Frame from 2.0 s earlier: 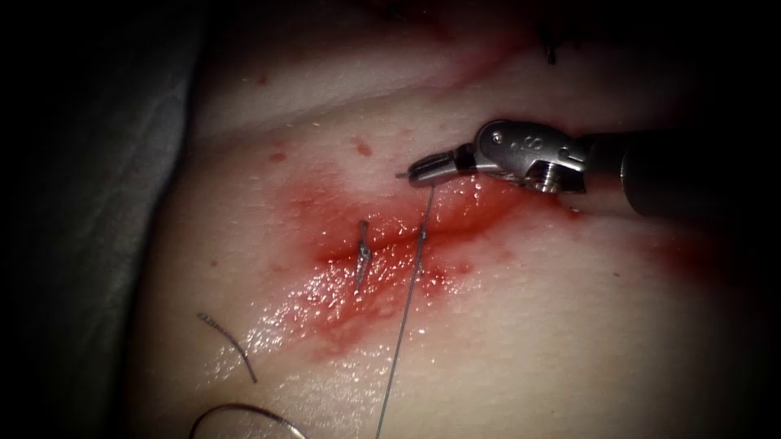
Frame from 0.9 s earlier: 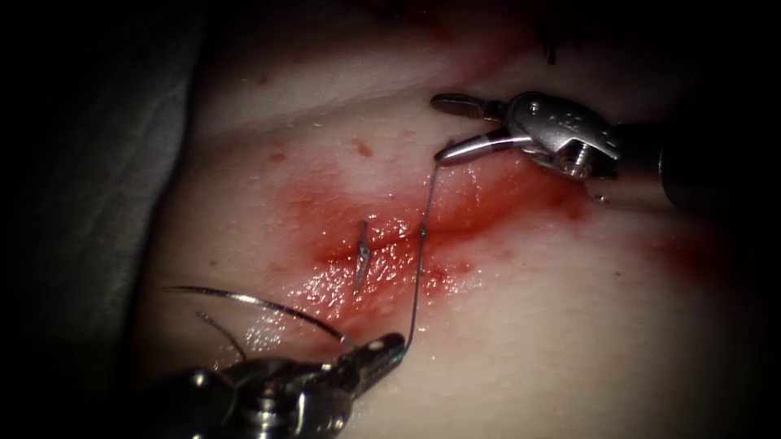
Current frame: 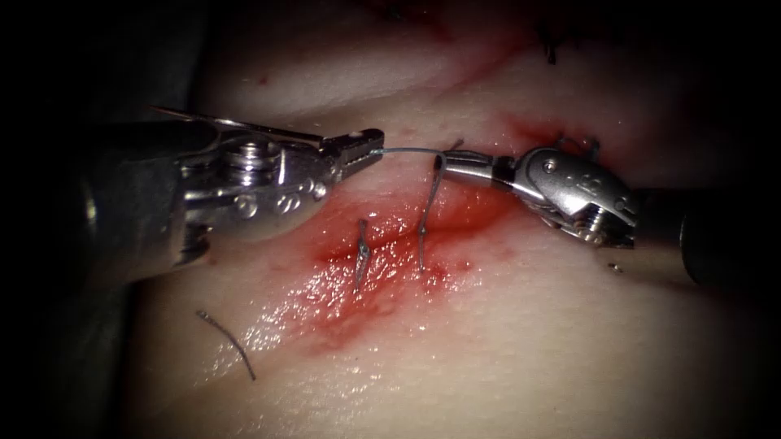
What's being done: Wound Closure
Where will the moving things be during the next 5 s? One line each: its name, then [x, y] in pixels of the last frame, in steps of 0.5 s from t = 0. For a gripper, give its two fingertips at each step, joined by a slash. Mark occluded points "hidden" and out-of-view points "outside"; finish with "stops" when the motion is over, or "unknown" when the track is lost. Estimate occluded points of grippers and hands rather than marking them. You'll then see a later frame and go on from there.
curved suture needle: [242, 124] [256, 100] [294, 132] [301, 164] [312, 194] [330, 195] [337, 187] [329, 186] [322, 186] [307, 170] [281, 132]
long grey suture thread: [434, 177] [449, 171] [455, 188] [444, 196] [439, 201] [443, 205] [442, 205] [438, 207] [433, 209] [424, 208] [408, 202]
short suture tail piece: [447, 156] [448, 156] [448, 156] [448, 157] [450, 159] [454, 162] [455, 163] [440, 167] [424, 171] [413, 188] [408, 224]
left gripper: [382, 134]/[382, 152] [387, 112]/[387, 127] [401, 142]/[400, 155] [402, 179]/[401, 190] [421, 202]/[423, 212] [438, 199]/[439, 209] [444, 189]/[445, 199] [436, 191]/[437, 201] [427, 194]/[429, 203] [408, 178]/[409, 189] [371, 135]/[371, 148]
right gripper: [439, 156]/[436, 167] [394, 157]/[392, 168] [388, 161]/[386, 173] [396, 158]/[390, 171] [428, 144]/[409, 160] [450, 154]/[419, 169] [447, 165]/[423, 169] [430, 168]/[413, 173] [414, 171]/[403, 177] [403, 185]/[396, 192] [402, 216]/[395, 224]

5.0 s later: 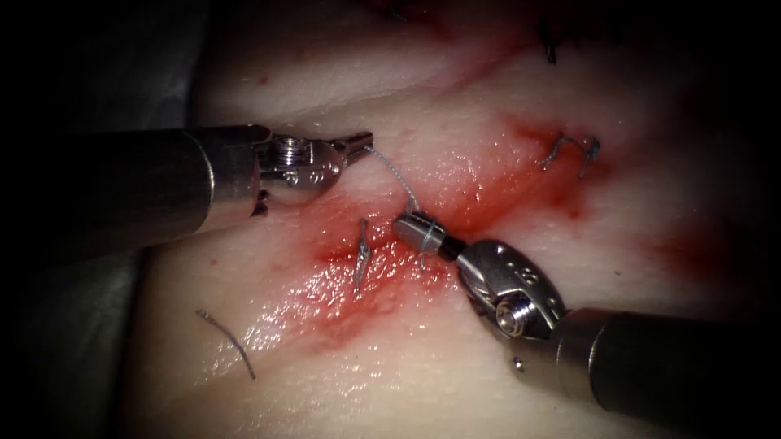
curved suture needle: [281, 132] [281, 88] hidden hidden hidden hidden hidden hidden hidden hidden hidden
long grey suture thread: [408, 202] [408, 183] [412, 171] [410, 171] [410, 171] [414, 171] [421, 171] [432, 180] [427, 178] [429, 182] [432, 184]
short suture tail piece: [408, 224] [422, 248] [426, 271] [422, 287] [424, 300] stops
left gripper: [371, 135]/[371, 148] [375, 94]/[375, 106] [383, 59]/[383, 71] [385, 39]/[385, 50] [391, 34]/[391, 44] [392, 28]/[392, 38] [386, 16]/[387, 27] [402, 33]/[402, 48] [399, 34]/[399, 50] [406, 38]/[406, 53] [414, 44]/[414, 60]
right gripper: [402, 216]/[395, 224] [420, 241]/[414, 252] [425, 263]/[419, 276] [420, 284]/[414, 296] [418, 299]/[412, 310] [441, 290]/[423, 320] [480, 270]/[442, 330] [460, 207]/[431, 267] [417, 171]/[388, 227] [402, 162]/[372, 216] [390, 157]/[361, 210]

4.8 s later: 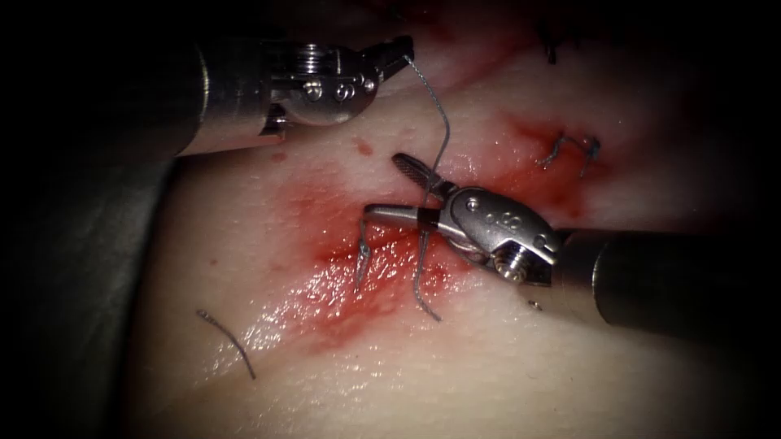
long grey suture thread: [430, 183] [434, 187] [493, 143] [511, 120] [529, 97] [538, 95] [510, 173] stops
left gripper: [411, 40]/[411, 56] [417, 49]/[417, 66] [422, 62]/[422, 80] [438, 52]/[446, 88] [454, 41]/[469, 95] [461, 43]/[485, 118] [428, 94]/[469, 200] [429, 162]/[454, 257] [430, 231]/[440, 315] [435, 268]/[436, 332] [441, 282]/[438, 326]
right gripper: [394, 157]/[364, 211] [384, 156]/[356, 209] [367, 184]/[362, 194] [407, 230]/[395, 259] [446, 276]/[428, 325] [476, 312]/[453, 376] [470, 311]/[447, 374] [487, 306]/[464, 370] [503, 302]/[481, 366] [510, 299]/[488, 364] [510, 299]/[488, 363]

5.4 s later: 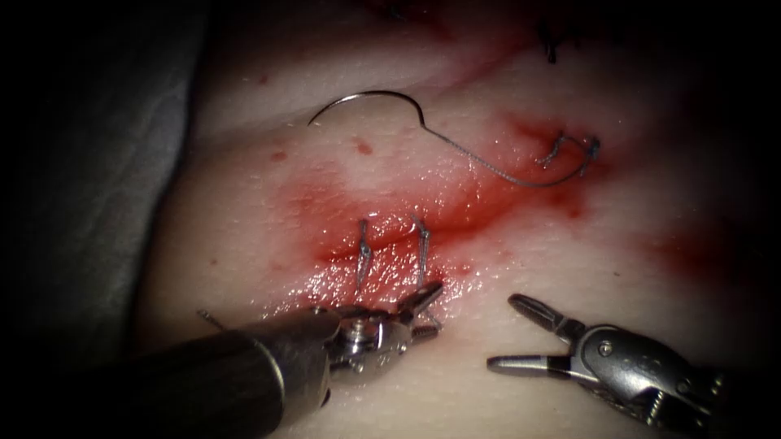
short suture tail piece: [426, 307] [413, 291] [399, 263] [397, 259] [401, 261] [405, 265] [411, 271] [413, 275] [395, 272] [314, 263] [242, 263]
left gripper: [441, 285]/[438, 330] [435, 289]/[437, 302] [427, 263]/[430, 274] [427, 252]/[430, 265] [429, 253]/[432, 265] [434, 256]/[437, 269] [442, 262]/[444, 275] [444, 269]/[447, 281] [424, 270]/[426, 283] [334, 267]/[338, 279] [266, 252]/[272, 284]
right gripper: [509, 298]/[487, 362] [505, 287]/[488, 354] [476, 254]/[470, 323] [423, 220]/[421, 287] [395, 210]/[396, 278] [375, 207]/[382, 275] [364, 207]/[375, 276] [361, 209]/[371, 278] [385, 214]/[390, 281] [488, 221]/[473, 292] [520, 228]/[504, 301]

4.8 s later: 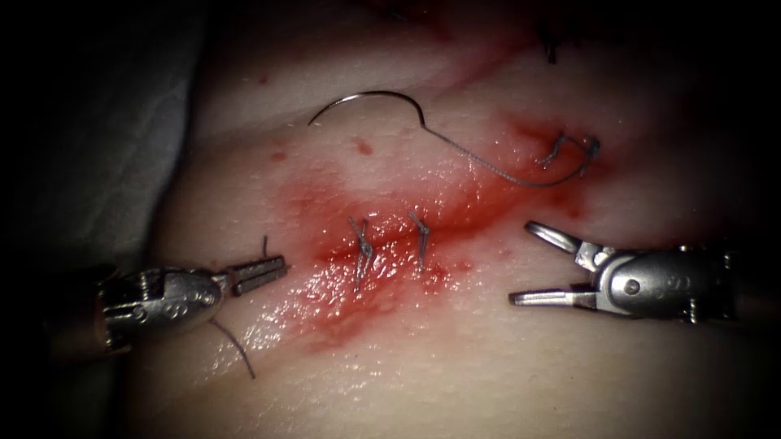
short suture tail piece: [265, 257] [207, 271] hidden hidden hidden hidden hidden [203, 169] [278, 224] [235, 234] [178, 234]
left gripper: [282, 259]/[286, 271] [243, 243]/[251, 304] [182, 200]/[189, 266] [267, 178]/[282, 264] [285, 186]/[297, 275] [259, 179]/[263, 274] [235, 151]/[232, 258] [211, 122]/[201, 243] [281, 183]/[278, 287] [229, 199]/[219, 301] [172, 212]/[157, 283]
right gripper: [526, 226]/[509, 299] [511, 232]/[495, 305] [512, 237]/[495, 309] [509, 239]/[493, 312] [502, 245]/[486, 318] [496, 250]/[480, 322] [492, 251]/[476, 324] [488, 252]/[472, 326] [477, 244]/[457, 319] [454, 246]/[434, 322] [449, 250]/[430, 327]

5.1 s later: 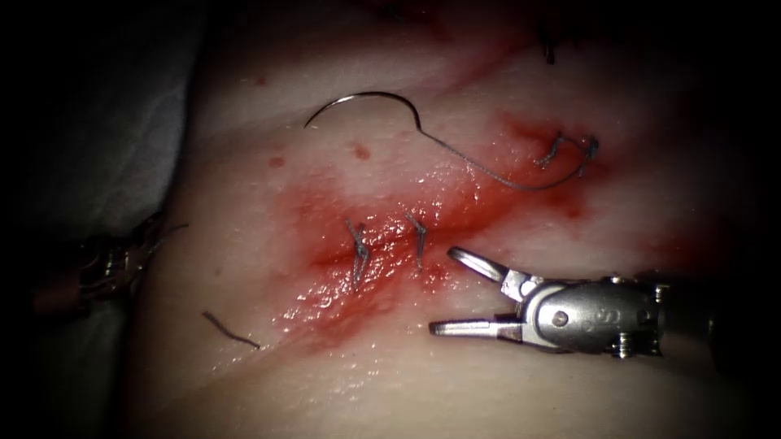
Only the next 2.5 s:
short suture tail piece: [167, 234] [163, 250] [173, 260] stops
left gripper: [162, 215]/[146, 278] [171, 244]/[147, 333] [175, 261]/[152, 356] [205, 177]/[203, 282] [292, 115]/[308, 215] [323, 156]/[326, 238]
right gripper: [449, 251]/[430, 328] [449, 252]/[430, 328] [451, 253]/[432, 329] [459, 212]/[442, 289] [481, 146]/[467, 225] [497, 143]/[486, 219]

